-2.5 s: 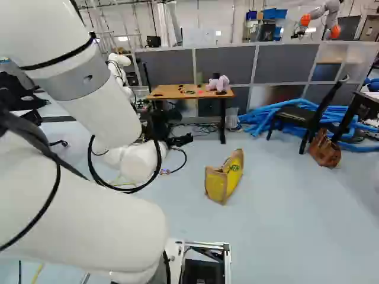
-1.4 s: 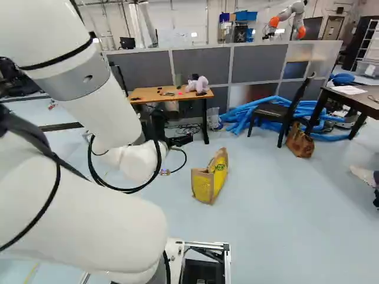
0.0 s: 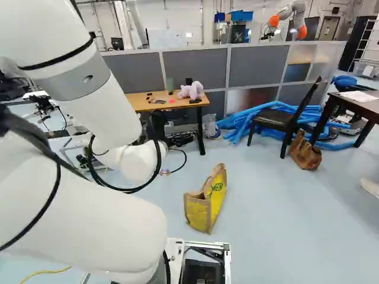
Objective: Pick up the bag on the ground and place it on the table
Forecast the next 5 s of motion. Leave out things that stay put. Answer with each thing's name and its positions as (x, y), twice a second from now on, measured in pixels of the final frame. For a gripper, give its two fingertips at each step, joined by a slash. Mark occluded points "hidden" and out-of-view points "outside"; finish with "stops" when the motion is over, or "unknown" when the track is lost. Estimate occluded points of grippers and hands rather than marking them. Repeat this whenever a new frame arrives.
black robot gripper: (193, 140)/(191, 135) (193, 140)/(191, 135) (197, 138)/(195, 134) (204, 137)/(202, 133) (210, 138)/(207, 134) (213, 141)/(210, 136) (215, 144)/(212, 140) (216, 148)/(212, 144) (216, 155)/(211, 151) (215, 161)/(211, 158) (216, 166)/(211, 163)

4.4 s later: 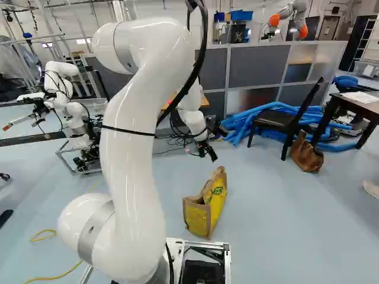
black robot gripper: (215, 160)/(211, 157) (216, 165)/(211, 162) (216, 169)/(211, 166) (216, 173)/(211, 171) (215, 176)/(211, 174) (215, 179)/(211, 177) (215, 182)/(210, 180) (215, 186)/(210, 183) (215, 189)/(208, 186) (216, 191)/(204, 188) (217, 193)/(201, 191)

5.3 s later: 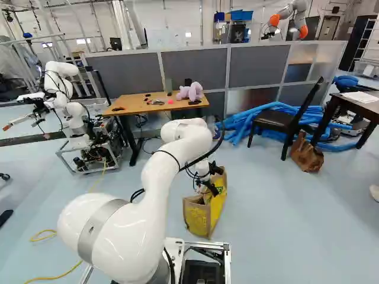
yellow and tan tote bag: (205, 205) (205, 205) (204, 204) (203, 203) (203, 201) (203, 198) (203, 194) (203, 191) (203, 188) (203, 185) (202, 182)
black robot gripper: (217, 195)/(200, 192) (216, 197)/(199, 195) (212, 197)/(203, 196) (208, 195)/(206, 195) (208, 193)/(205, 193) (208, 190)/(205, 190) (208, 186)/(205, 186) (208, 183)/(205, 183) (208, 180)/(205, 180) (208, 177)/(205, 177) (208, 174)/(205, 174)

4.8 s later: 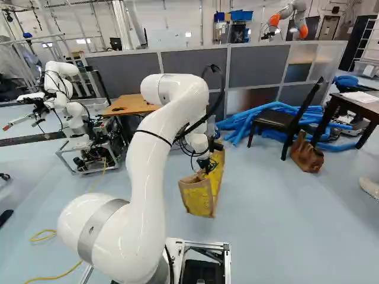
yellow and tan tote bag: (203, 183) (202, 180) (202, 176) (201, 174) (198, 172) (195, 171) (192, 168) (190, 165) (191, 162) (191, 161) (192, 158)
black robot gripper: (208, 175)/(205, 175) (208, 172)/(205, 172) (208, 168)/(205, 168) (207, 165)/(204, 165) (205, 162)/(202, 162) (202, 160)/(200, 160) (200, 157)/(197, 157) (198, 152)/(196, 152) (198, 147)/(196, 147) (199, 145)/(196, 145) (199, 141)/(196, 141)

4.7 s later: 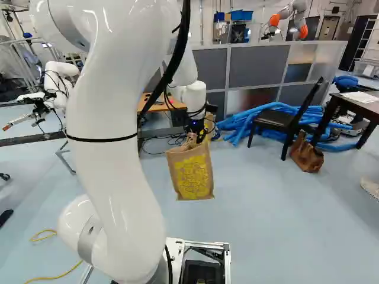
yellow and tan tote bag: (192, 160) (192, 157) (191, 152) (189, 146) (187, 141) (185, 136) (183, 130) (182, 124) (181, 118) (179, 112) (178, 106)
black robot gripper: (199, 144)/(197, 144) (198, 139)/(196, 139) (197, 134)/(195, 134) (196, 128)/(194, 128) (194, 121)/(192, 121) (192, 114)/(190, 114) (190, 107)/(188, 107) (188, 98)/(186, 98) (187, 90)/(185, 90) (186, 81)/(184, 81) (185, 72)/(182, 72)

